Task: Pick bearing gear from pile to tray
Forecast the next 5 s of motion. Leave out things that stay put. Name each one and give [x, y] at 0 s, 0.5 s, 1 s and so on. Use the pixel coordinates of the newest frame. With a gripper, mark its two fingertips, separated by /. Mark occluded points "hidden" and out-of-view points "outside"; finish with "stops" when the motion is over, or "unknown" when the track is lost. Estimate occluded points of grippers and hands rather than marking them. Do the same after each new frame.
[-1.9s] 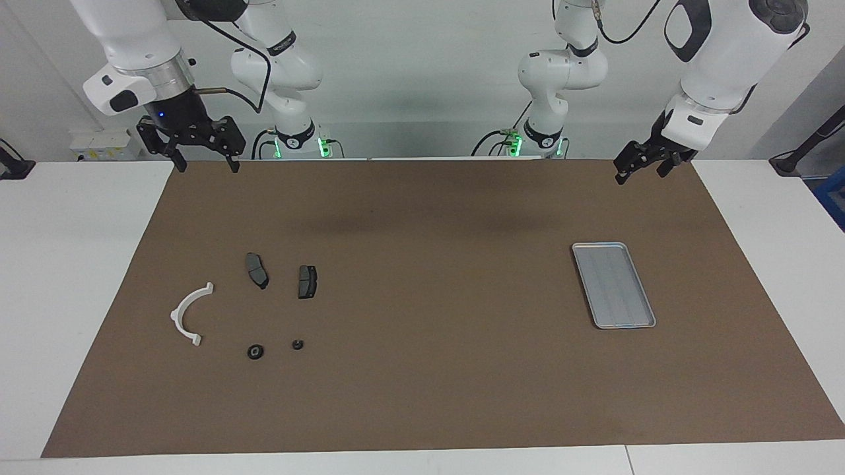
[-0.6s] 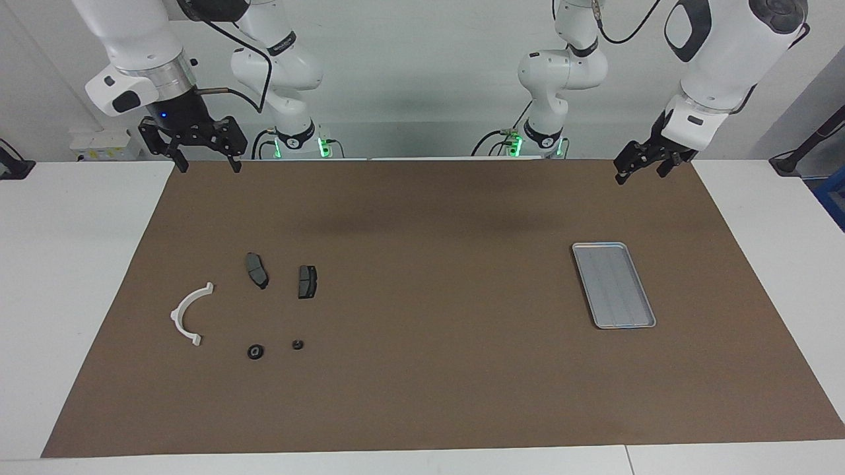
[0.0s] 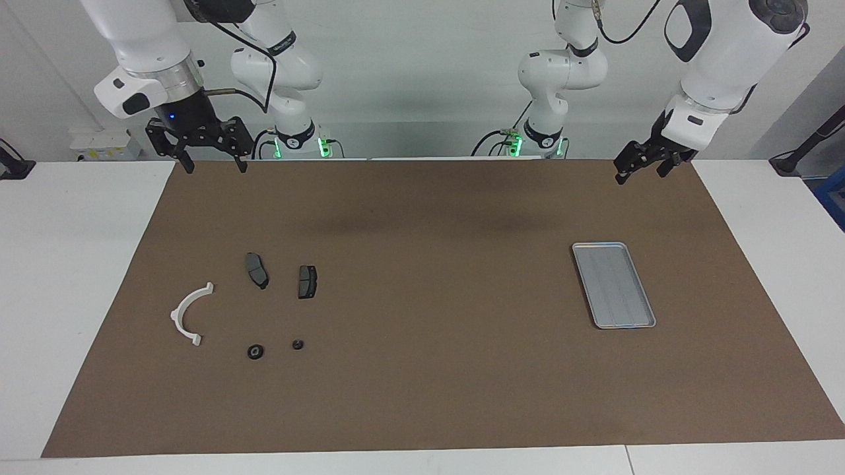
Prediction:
small black bearing gear: [298, 344] [298, 344] [298, 344] [298, 344] [298, 344] [298, 344] [298, 344] [297, 345] [297, 346] [292, 321] [355, 243]
robot's right gripper: [198, 173]/[247, 172] [235, 237]/[279, 235] [264, 300]/[305, 299] [267, 335]/[307, 334] [274, 340]/[313, 339] [279, 341]/[311, 341] [285, 342]/[309, 343] [288, 347]/[300, 348] [288, 348]/[298, 349] [282, 327]/[292, 328] [346, 242]/[358, 244]

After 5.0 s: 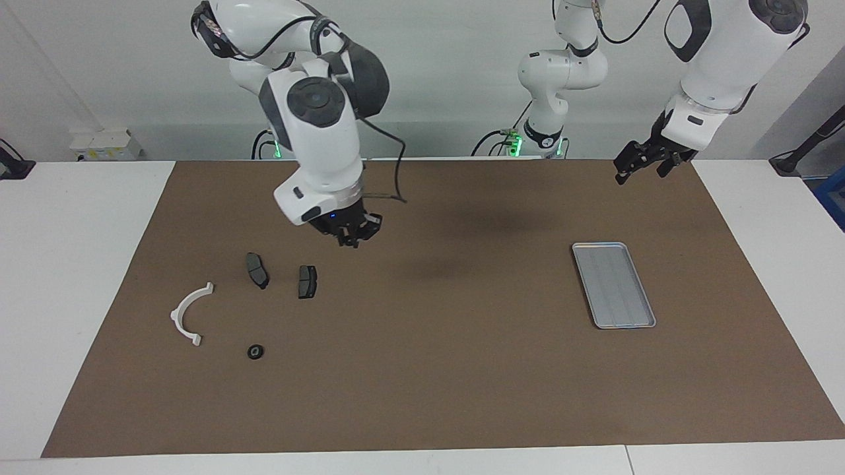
small black bearing gear: [353, 243] [424, 239] [469, 246] [474, 262] stops
robot's left gripper: [622, 181]/[661, 173] [622, 181]/[661, 173] [622, 181]/[661, 173] [622, 181]/[661, 173] [623, 183]/[662, 176] [586, 185]/[629, 183] [499, 222]/[537, 215] [463, 261]/[496, 249] [457, 270]/[488, 258] stops
robot's right gripper: [343, 244]/[354, 246] [443, 217]/[452, 220] [467, 248]/[475, 252] [470, 266]/[478, 270] [466, 266]/[478, 272] [443, 260]/[474, 277] [354, 266]/[396, 276] [252, 296]/[298, 297] [228, 317]/[271, 319] [233, 338]/[273, 339] [235, 349]/[274, 351]

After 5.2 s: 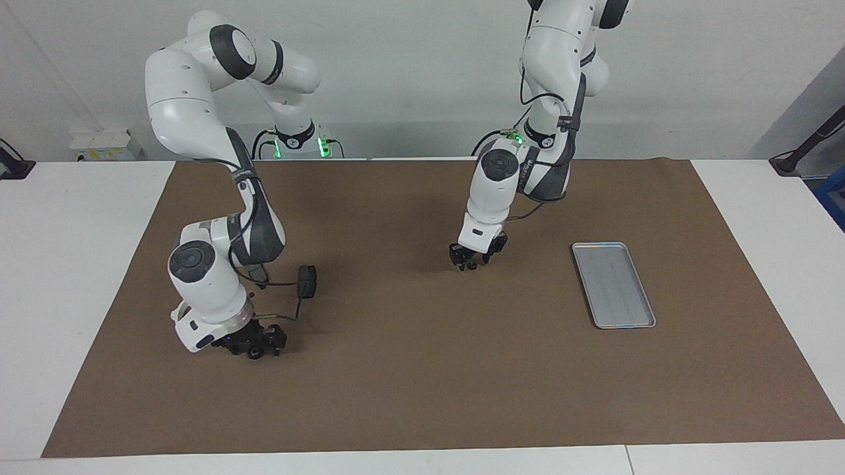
small black bearing gear: [471, 265] [471, 265] [509, 261] [568, 261] [602, 261] stops
large black bearing gear: [255, 351] [255, 351] [256, 353] [252, 341] [292, 288] [373, 253] [461, 234] [471, 257] [473, 265] stops
robot's left gripper: [461, 270]/[484, 263] [467, 270]/[478, 266] [486, 265]/[494, 263] [578, 266]/[587, 265] [605, 262]/[614, 262] [600, 262]/[608, 262] [592, 261]/[610, 262] [594, 263]/[623, 263] [569, 266]/[598, 264] [569, 269]/[596, 265] [504, 270]/[531, 264]
robot's right gripper: [237, 352]/[275, 353] [244, 354]/[269, 355] [249, 356]/[264, 356] [242, 345]/[257, 346] [283, 283]/[299, 285] [399, 225]/[414, 230] [452, 233]/[465, 239] [469, 259]/[480, 264] [467, 265]/[479, 271] [445, 264]/[475, 282] [391, 274]/[427, 289]

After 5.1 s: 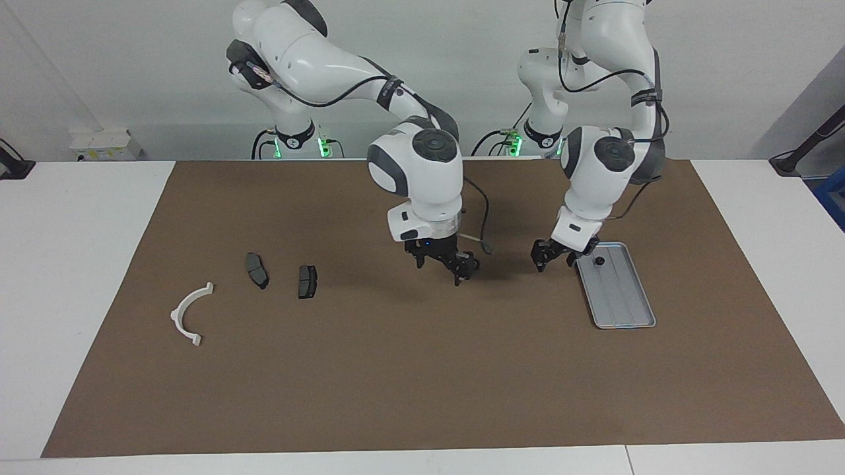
large black bearing gear: [473, 265] [473, 265] [473, 265] [501, 268] [584, 276] [612, 289] stops
robot's left gripper: [494, 270]/[520, 263] [457, 271]/[482, 263] [460, 272]/[482, 265] [490, 273]/[501, 270] [598, 275]/[611, 274] [608, 297]/[620, 295] [607, 297]/[620, 296] [608, 296]/[625, 294] [627, 234]/[664, 231] [631, 195]/[669, 192] [635, 204]/[675, 202]
robot's right gripper: [381, 276]/[418, 290] [300, 289]/[344, 292] [257, 286]/[305, 282] [222, 260]/[272, 254] [193, 225]/[246, 222] [190, 182]/[241, 178] stops

